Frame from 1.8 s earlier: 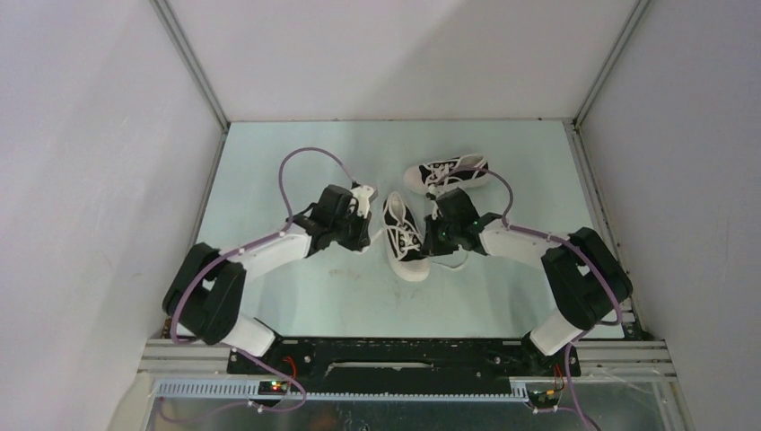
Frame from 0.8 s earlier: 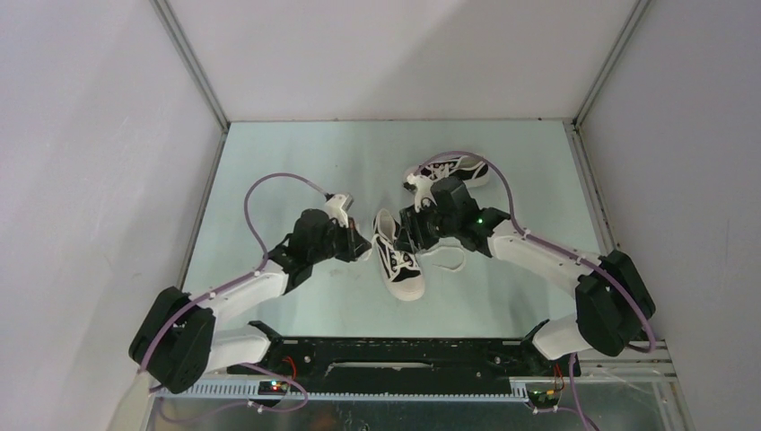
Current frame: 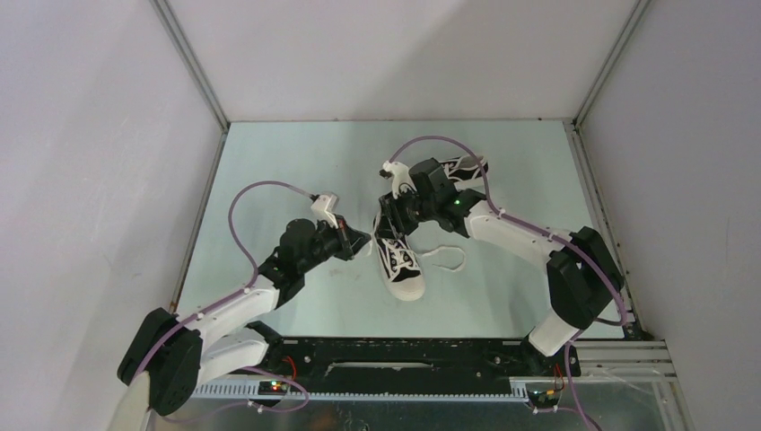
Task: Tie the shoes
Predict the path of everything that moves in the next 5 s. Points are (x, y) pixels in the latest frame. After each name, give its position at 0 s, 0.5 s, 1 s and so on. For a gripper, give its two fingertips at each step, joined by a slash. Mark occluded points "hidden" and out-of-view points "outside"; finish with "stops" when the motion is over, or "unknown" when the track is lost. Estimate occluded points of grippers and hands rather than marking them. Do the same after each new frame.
robot's left gripper: (370, 236)/(370, 236) (371, 236)/(371, 236) (366, 239)/(385, 245) (372, 236)/(394, 242) (386, 235)/(394, 237) (390, 238)/(390, 238) (385, 240)/(394, 243) (382, 240)/(395, 244) (382, 238)/(395, 242) (388, 236)/(390, 236) (389, 237)/(389, 237)
robot's right gripper: (376, 234)/(383, 229) (379, 233)/(379, 233) (383, 233)/(383, 233) (383, 232)/(383, 232) (384, 231)/(384, 231) (384, 230)/(384, 230) (386, 231)/(386, 231) (385, 232)/(385, 232) (385, 232)/(385, 232) (384, 231)/(384, 231) (386, 230)/(398, 226)

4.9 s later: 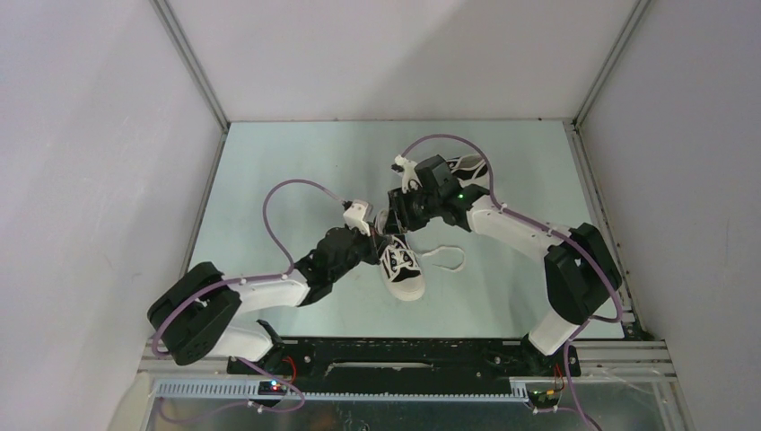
robot's left gripper: (389, 237)/(389, 237) (384, 238)/(384, 238) (381, 240)/(381, 240) (379, 240)/(379, 240) (379, 241)/(379, 241) (380, 241)/(380, 241) (380, 241)/(380, 241) (372, 240)/(372, 240) (364, 240)/(364, 240) (371, 233)/(371, 233) (378, 237)/(378, 237)
robot's right gripper: (384, 231)/(393, 228) (414, 255)/(430, 251) (395, 275)/(409, 272) (415, 261)/(429, 256) (415, 261)/(423, 246) (425, 268)/(429, 251) (422, 257)/(422, 257) (424, 254)/(424, 254) (435, 268)/(435, 268) (432, 257)/(432, 257) (417, 243)/(417, 243)

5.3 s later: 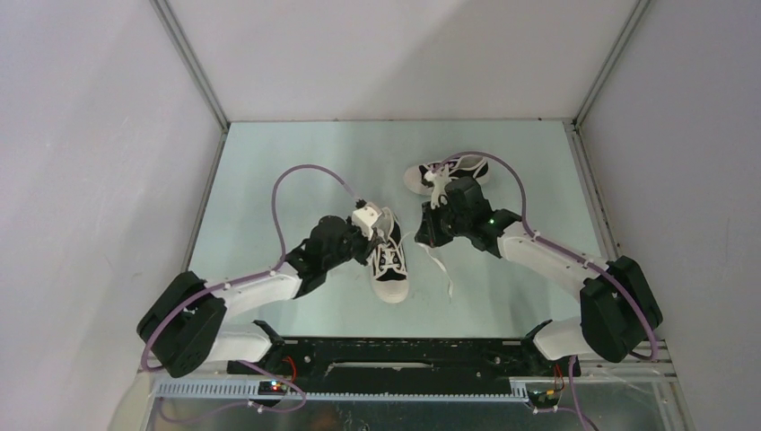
robot's right gripper: (416, 237)/(416, 237) (407, 228)/(407, 228) (398, 230)/(398, 230) (393, 230)/(393, 230) (394, 236)/(395, 236) (393, 245)/(395, 244) (394, 249)/(400, 248) (406, 235)/(411, 234) (406, 231)/(411, 229) (395, 236)/(401, 233) (395, 237)/(401, 234)

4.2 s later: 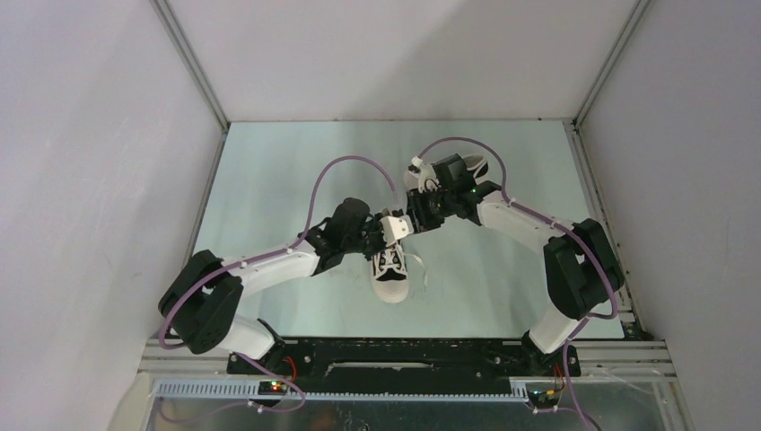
robot's left gripper: (392, 240)/(392, 240) (392, 240)/(392, 240) (392, 240)/(392, 240) (392, 241)/(392, 241) (389, 238)/(390, 240) (378, 241)/(382, 249) (359, 234)/(365, 238) (374, 246)/(385, 247) (386, 250)/(394, 249) (392, 247)/(397, 246) (395, 245)/(395, 245)

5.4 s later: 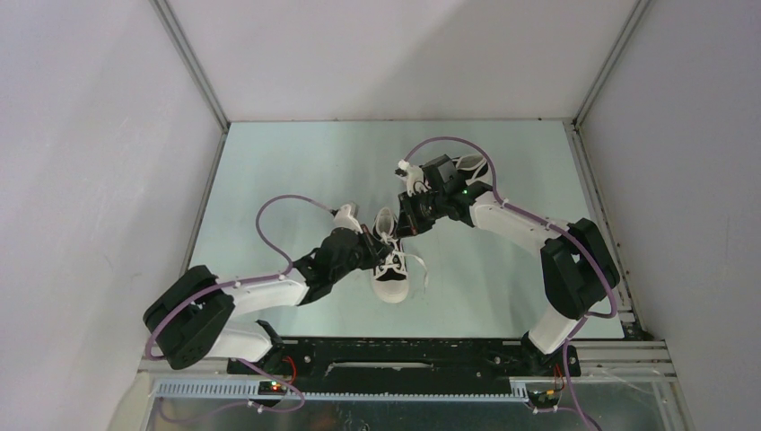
robot's right gripper: (395, 236)/(395, 236) (395, 236)/(395, 236) (393, 232)/(393, 232) (392, 230)/(392, 230) (385, 228)/(385, 228) (380, 232)/(386, 230) (399, 227)/(404, 225) (393, 236)/(396, 235) stops

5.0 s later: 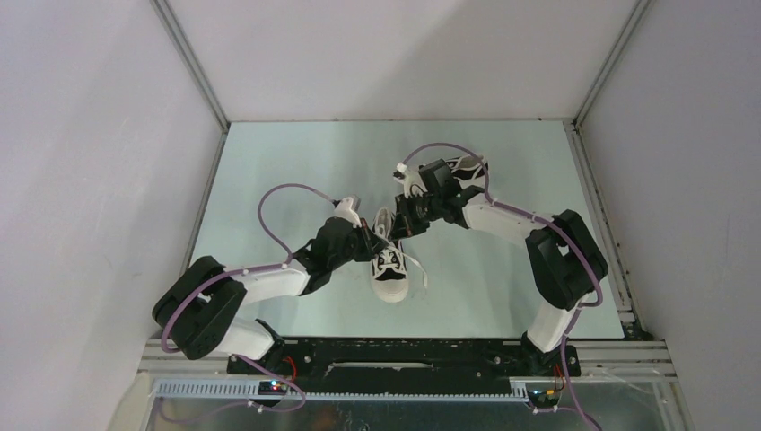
robot's right gripper: (389, 238)/(389, 238) (388, 240)/(392, 238) (386, 237)/(390, 234) (387, 242)/(391, 239) (387, 244)/(393, 240) (389, 242)/(389, 242) (390, 239)/(390, 239) (391, 241)/(391, 241) (387, 241)/(387, 241) (395, 244)/(398, 242) (409, 242)/(410, 242)

